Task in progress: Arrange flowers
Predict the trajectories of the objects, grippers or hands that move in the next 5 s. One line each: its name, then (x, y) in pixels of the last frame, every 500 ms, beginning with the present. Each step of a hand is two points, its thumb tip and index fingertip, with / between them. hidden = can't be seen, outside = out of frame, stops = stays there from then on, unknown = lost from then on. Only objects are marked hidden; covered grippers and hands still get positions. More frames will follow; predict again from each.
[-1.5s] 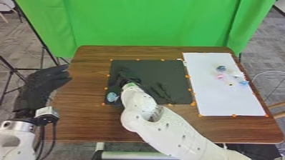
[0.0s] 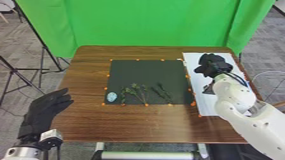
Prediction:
white flower with yellow centre: hidden hidden hidden hidden hidden hidden hidden (159, 66) (139, 71) (124, 78) (124, 82)
left robot hand: (61, 108)/(73, 101) (63, 108)/(75, 102) (64, 108)/(76, 102) (65, 108)/(78, 102) (65, 108)/(78, 101) (66, 108)/(78, 101) (66, 108)/(78, 101) (64, 108)/(77, 101) (66, 103)/(78, 96) (69, 97)/(82, 91) (71, 97)/(84, 90)
right robot hand: (194, 71)/(202, 60) (210, 78)/(218, 69) (226, 86)/(234, 77) (224, 89)/(231, 81) (226, 88)/(230, 83) (221, 82)/(225, 76) (205, 70)/(210, 64) (167, 69)/(170, 63) (139, 74)/(141, 69) (124, 81)/(126, 75) (124, 83)/(127, 76)

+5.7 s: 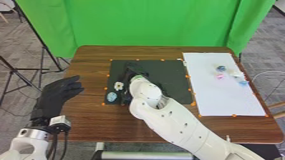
left robot hand: (72, 96)/(84, 89) (58, 106)/(70, 99) (61, 116)/(72, 109) (64, 115)/(76, 108) (67, 114)/(79, 107) (68, 113)/(80, 106) (69, 112)/(81, 105) stops
right robot hand: (122, 82)/(126, 71) (118, 78)/(122, 63) (176, 76)/(183, 66) (204, 78)/(212, 69) (232, 81)/(241, 73) (240, 83)/(249, 75) (237, 86)/(245, 78) (234, 89)/(242, 81) (236, 88)/(241, 82) (234, 85)/(239, 80) (230, 79)/(235, 74)

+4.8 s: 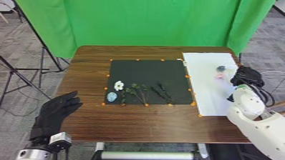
left robot hand: (70, 111)/(82, 104) (69, 112)/(81, 104) (66, 111)/(78, 104) (65, 109)/(78, 102) (66, 107)/(78, 100) (67, 105)/(79, 98) (67, 105)/(80, 99) (67, 107)/(79, 101) (65, 111)/(77, 104) (68, 112)/(80, 105) (69, 112)/(81, 105)
right robot hand: (231, 82)/(236, 77) (229, 74)/(234, 69) (182, 76)/(185, 68) (141, 84)/(144, 78) (127, 88)/(129, 82) (130, 89)/(132, 83) (130, 88)/(131, 79) (127, 85)/(128, 72) (144, 64)/(149, 52) (195, 67)/(203, 57) (214, 76)/(221, 67)

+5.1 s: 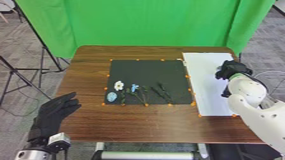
pink flower: hidden hidden hidden hidden hidden hidden (165, 65) (148, 76) (141, 81) stops
left robot hand: (69, 112)/(81, 105) (69, 111)/(81, 104) (69, 111)/(81, 104) (69, 111)/(82, 104) (69, 111)/(82, 104) (69, 112)/(81, 105) (68, 110)/(80, 103) (68, 108)/(80, 101) (68, 107)/(80, 100) stops
right robot hand: (216, 77)/(223, 68) (214, 77)/(222, 68) (213, 81)/(219, 73) (217, 81)/(221, 75) (215, 78)/(219, 72) (200, 67)/(204, 60) (164, 67)/(166, 61) (147, 78)/(149, 72) (140, 83)/(142, 77) stops

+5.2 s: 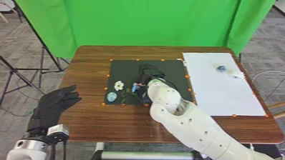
left robot hand: (69, 105)/(81, 99) (69, 106)/(81, 99) (69, 106)/(82, 99) (70, 107)/(83, 100) (70, 106)/(82, 100) (69, 106)/(81, 99) (69, 106)/(81, 100) (68, 110)/(80, 103) (68, 112)/(80, 105) (69, 111)/(81, 104) (70, 111)/(82, 103)
right robot hand: (138, 83)/(141, 77) (140, 82)/(143, 76) (141, 81)/(145, 76) (143, 80)/(144, 73) (140, 81)/(142, 73) (137, 81)/(139, 72) (133, 80)/(138, 70) (133, 69)/(141, 58) (194, 58)/(203, 49) (219, 63)/(228, 54) (232, 71)/(240, 62)

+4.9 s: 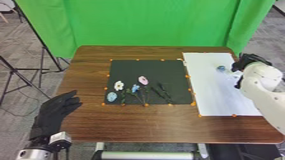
white flower: (237, 75) (236, 75) (236, 75) hidden (197, 62) (155, 74) (149, 78) (152, 80) (156, 82) (160, 83) (162, 83)
right robot hand: (232, 70)/(240, 61) (233, 75)/(239, 67) (233, 80)/(238, 72) (225, 74)/(229, 68) (195, 65)/(198, 59) (156, 76)/(157, 70) (150, 80)/(151, 73) (153, 82)/(154, 76) (157, 84)/(158, 78) (159, 85)/(161, 78) (159, 85)/(162, 78)

